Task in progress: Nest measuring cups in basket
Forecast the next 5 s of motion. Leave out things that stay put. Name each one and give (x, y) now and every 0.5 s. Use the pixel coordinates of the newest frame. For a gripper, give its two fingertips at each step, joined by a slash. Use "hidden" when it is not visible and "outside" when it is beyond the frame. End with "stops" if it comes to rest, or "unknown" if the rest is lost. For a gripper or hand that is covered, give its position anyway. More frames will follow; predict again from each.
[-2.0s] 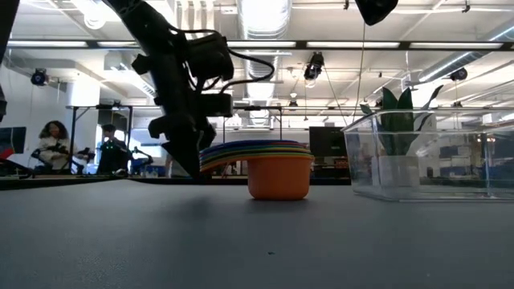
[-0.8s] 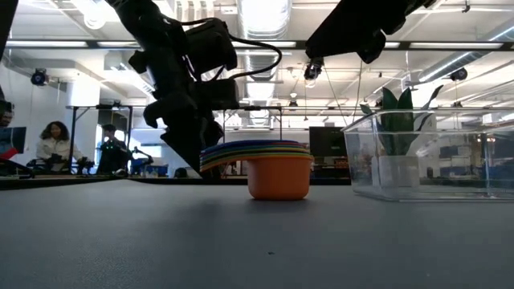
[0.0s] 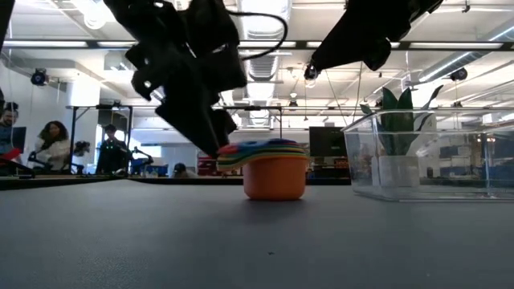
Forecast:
blue measuring cup: (270, 146) (279, 145) (279, 145) (282, 145) (288, 146) stops
robot's left gripper: (229, 166)/(216, 156) (233, 148)/(216, 133) (221, 177)/(203, 162) (253, 168)/(235, 149) (260, 143)/(241, 120) (229, 90)/(216, 72) (201, 39)/(198, 31) (205, 30)/(205, 30) (201, 35)/(201, 35) stops
robot's right gripper: (312, 62)/(313, 66) (313, 62)/(313, 66) (313, 62)/(313, 66) (313, 62)/(313, 67) (309, 58)/(310, 62) (292, 44)/(295, 52) (285, 54)/(297, 78) (272, 104)/(301, 114) (273, 127)/(310, 133) (265, 157)/(309, 163) (257, 161)/(300, 167)

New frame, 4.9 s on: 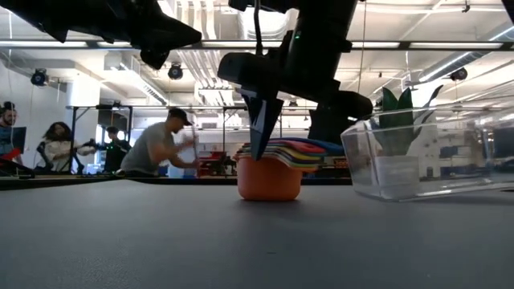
stack of colorful measuring cups: (275, 169) (273, 169) (272, 169) (272, 169) (272, 169) (269, 169) (257, 169) stops
blue measuring cup: (292, 147) (290, 147) (288, 147) (288, 147) (286, 147) (285, 146) (286, 142) (281, 137) (284, 164) (286, 191) (292, 201)
robot's right gripper: (256, 163)/(301, 169) (257, 156)/(299, 164) (284, 160)/(323, 164) (281, 133)/(316, 139) (288, 131)/(312, 134) (277, 151)/(302, 151) (260, 153)/(287, 149) (247, 104)/(275, 107) (272, 7)/(296, 20) (333, 81)/(320, 70) (323, 204)/(298, 163)

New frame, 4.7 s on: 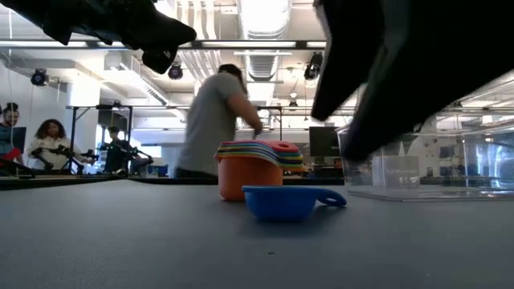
blue measuring cup: (288, 201) (296, 200) (304, 199) (296, 182) (285, 160) (274, 138) (271, 138) (270, 143) (269, 148) stops
robot's left gripper: (194, 35)/(194, 35) (194, 35)/(194, 35) (194, 36)/(194, 36) (194, 36)/(194, 36) (194, 36)/(194, 36) (194, 37)/(194, 37) (194, 37)/(194, 37) (194, 37)/(194, 37) (198, 49)/(198, 49) (216, 71)/(216, 71) (178, 77)/(178, 77)
robot's right gripper: (340, 158)/(316, 125) (307, 206)/(289, 174) (295, 211)/(294, 209) (224, 62)/(224, 62) (242, 102)/(242, 102) (243, 125)/(243, 125) (239, 133)/(240, 133) (216, 112)/(233, 119) (264, 85)/(279, 88) (297, 114)/(298, 114) (288, 120)/(288, 120)

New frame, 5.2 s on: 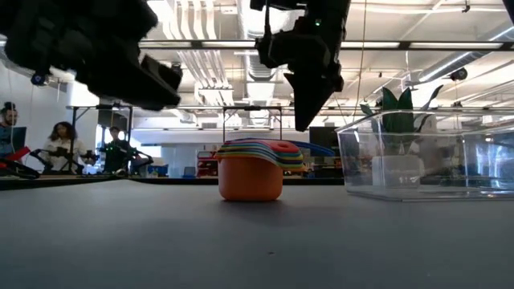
stack of colorful measuring cups: (255, 169) (257, 169) (258, 169) (262, 169) (263, 169) (263, 169) (262, 169) (261, 170) (252, 167) (243, 165) (243, 165)
blue measuring cup: (269, 148) (270, 148) (271, 148) (271, 147) (271, 146) (271, 146) (273, 151) (275, 158) (255, 173) (233, 195) (233, 195)
robot's left gripper: (176, 100)/(176, 100) (219, 160)/(219, 160) (255, 168)/(255, 168) (266, 159)/(266, 159) (214, 81)/(214, 81) (193, 13)/(193, 13) (197, 3)/(197, 3) (203, 2)/(203, 2) (203, 2)/(203, 2) (198, 52)/(198, 52) (194, 109)/(194, 109)
robot's right gripper: (298, 129)/(298, 129) (302, 143)/(302, 143) (308, 146)/(308, 146) (301, 141)/(301, 141) (283, 107)/(290, 113) (275, 121)/(295, 130) (268, 132)/(296, 138) (270, 141)/(297, 145) (270, 168)/(297, 166) (270, 157)/(296, 155) (264, 137)/(290, 139)

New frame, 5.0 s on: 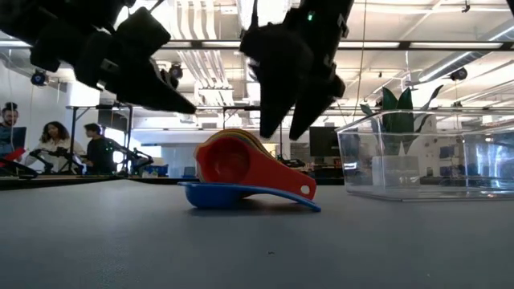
stack of colorful measuring cups: (243, 165) (243, 165) (250, 163) (251, 165) (245, 158) (228, 162) (212, 166) (198, 169) (198, 169) (198, 169) (194, 169)
blue measuring cup: (233, 195) (233, 195) (231, 196) (226, 197) (217, 198) (213, 198) (209, 197) (206, 197) (206, 197) (204, 194) (174, 188)
robot's left gripper: (194, 109)/(194, 109) (215, 138)/(208, 140) (218, 157)/(214, 162) (224, 159)/(227, 159) (229, 150)/(230, 149) (184, 147)/(184, 145) (191, 163)/(191, 160) (186, 108)/(179, 100) (142, 123)/(105, 129) (173, 181)/(151, 196) (158, 203)/(157, 204)
robot's right gripper: (264, 137)/(290, 139) (269, 85)/(296, 97) (278, 80)/(304, 91) (278, 80)/(304, 91) (281, 77)/(306, 89) (288, 78)/(312, 90) (292, 79)/(315, 90) (297, 75)/(319, 88) (294, 73)/(317, 84) stops

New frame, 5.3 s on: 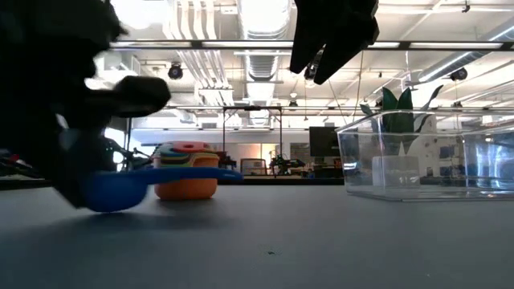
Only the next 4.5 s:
blue measuring cup: (135, 186) (122, 110) (152, 74) (172, 91) (187, 114) (192, 130) (189, 135) (195, 140) (201, 145) (205, 149)
robot's left gripper: (88, 202)/(87, 202) (46, 116)/(46, 116) (113, 84)/(113, 84) (146, 100)/(146, 100) (166, 121)/(166, 121) (170, 144)/(170, 144) (157, 148)/(155, 149) (174, 126)/(158, 132) (151, 122)/(139, 125) (151, 126)/(151, 126)
robot's right gripper: (295, 74)/(316, 84) (295, 74)/(316, 84) (295, 74)/(316, 84) (294, 76)/(315, 85) (294, 76)/(315, 86) (294, 76)/(315, 86) (293, 77)/(315, 86) (293, 77)/(315, 86) (277, 81)/(298, 86) (264, 95)/(264, 96)

